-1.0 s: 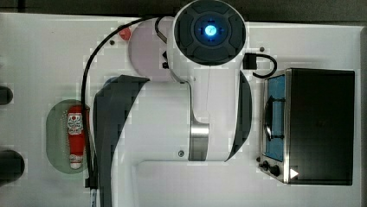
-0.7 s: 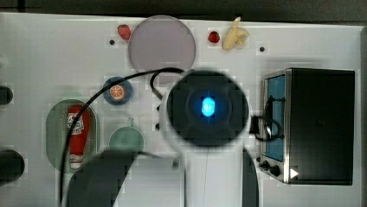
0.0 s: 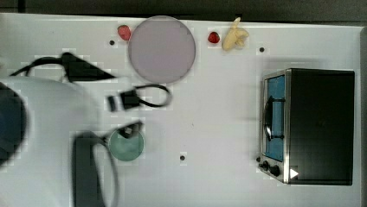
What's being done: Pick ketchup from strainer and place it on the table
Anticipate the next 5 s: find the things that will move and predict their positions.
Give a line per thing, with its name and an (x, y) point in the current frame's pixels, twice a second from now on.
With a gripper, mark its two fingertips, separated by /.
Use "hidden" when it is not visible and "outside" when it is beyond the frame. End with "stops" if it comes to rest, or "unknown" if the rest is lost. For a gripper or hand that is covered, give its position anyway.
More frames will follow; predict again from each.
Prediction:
red ketchup bottle: hidden (77, 134) (77, 134) (77, 134) (77, 134) (78, 135) (78, 135) (68, 131) (65, 130) (85, 121) hidden
gripper: (130, 121)/(93, 101) (77, 139)/(42, 132) (50, 151)/(18, 152) (69, 139)/(40, 141) (82, 136)/(56, 135) (87, 137)/(62, 137) (82, 138)/(66, 138) (72, 139)/(54, 137) (63, 138)/(42, 135) (101, 117)/(79, 115) (176, 93)/(153, 90)

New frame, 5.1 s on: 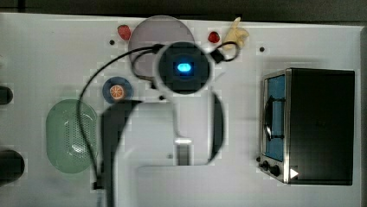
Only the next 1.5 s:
red ketchup bottle: hidden (208, 108) (201, 114) (195, 118)
gripper: (192, 93)/(170, 89) (221, 112)/(202, 107) (204, 125)/(187, 121) (209, 124)/(185, 118)

